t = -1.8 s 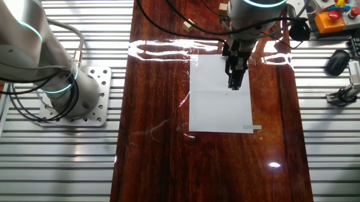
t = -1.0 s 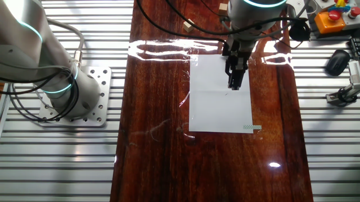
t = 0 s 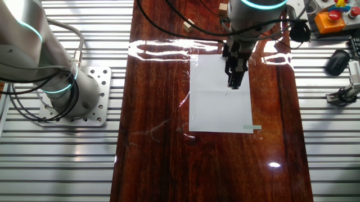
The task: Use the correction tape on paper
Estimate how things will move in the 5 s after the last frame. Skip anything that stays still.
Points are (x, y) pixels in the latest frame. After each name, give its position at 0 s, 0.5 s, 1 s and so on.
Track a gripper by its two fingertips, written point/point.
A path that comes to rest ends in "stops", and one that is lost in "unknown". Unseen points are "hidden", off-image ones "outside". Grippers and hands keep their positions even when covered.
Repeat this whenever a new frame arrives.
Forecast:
gripper: (228, 57)/(231, 86) (228, 67)/(230, 80) (229, 73)/(229, 74) (228, 73)/(228, 73) (228, 73)/(228, 73) (227, 73)/(227, 73) (241, 66)/(241, 66) (242, 67)/(242, 67) (244, 64)/(244, 64) (247, 56)/(247, 56) (246, 52)/(247, 58)

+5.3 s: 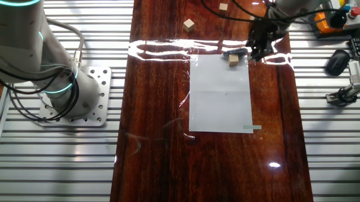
gripper: (248, 48)/(249, 58) (247, 47)/(250, 57) (247, 50)/(249, 55) (251, 44)/(252, 53) (252, 41)/(253, 51) (252, 43)/(252, 53) (248, 46)/(248, 56) (247, 46)/(248, 56) (247, 45)/(247, 59) (243, 45)/(243, 60) (243, 45)/(244, 60)

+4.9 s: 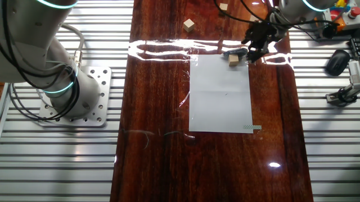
gripper: (243, 45)/(244, 60) (243, 46)/(245, 60) (243, 46)/(245, 60) (242, 48)/(243, 59) (243, 49)/(244, 59) (242, 49)/(243, 59) (242, 50)/(243, 59) (241, 47)/(243, 61) (238, 47)/(241, 61) (239, 49)/(240, 59) (237, 50)/(239, 59)

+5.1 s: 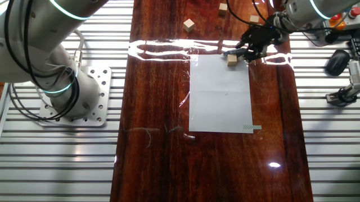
gripper: (237, 50)/(238, 59) (236, 50)/(237, 60) (236, 50)/(237, 59) (236, 50)/(238, 59) (236, 50)/(238, 59) (235, 50)/(236, 60) (234, 51)/(236, 61) (235, 51)/(236, 61) (235, 54)/(235, 58) (236, 52)/(236, 55) (240, 47)/(241, 50)

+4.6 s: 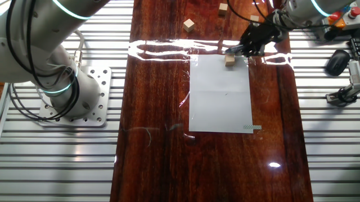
blue correction tape pen: (237, 49) (240, 46) (238, 50) (236, 53) (235, 57) (235, 62) (235, 66) (235, 70) (235, 73) (235, 75) (236, 77)
gripper: (236, 52)/(236, 55) (240, 47)/(241, 50) (238, 51)/(239, 54) (236, 55)/(237, 58) (237, 56)/(238, 59) (236, 63)/(238, 66) (237, 63)/(239, 67) (237, 67)/(239, 70) (238, 71)/(240, 74) (238, 71)/(240, 74) (238, 74)/(240, 77)

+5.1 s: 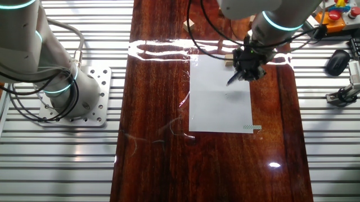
blue correction tape pen: (236, 77) (236, 80) (237, 81) (238, 83) (238, 85) (237, 86) (236, 86) stops
gripper: (238, 76)/(240, 79) (239, 79)/(242, 82) (239, 79)/(242, 82) (240, 80)/(242, 82) (239, 82)/(242, 85) (239, 83)/(242, 85) (236, 84)/(239, 87) stops

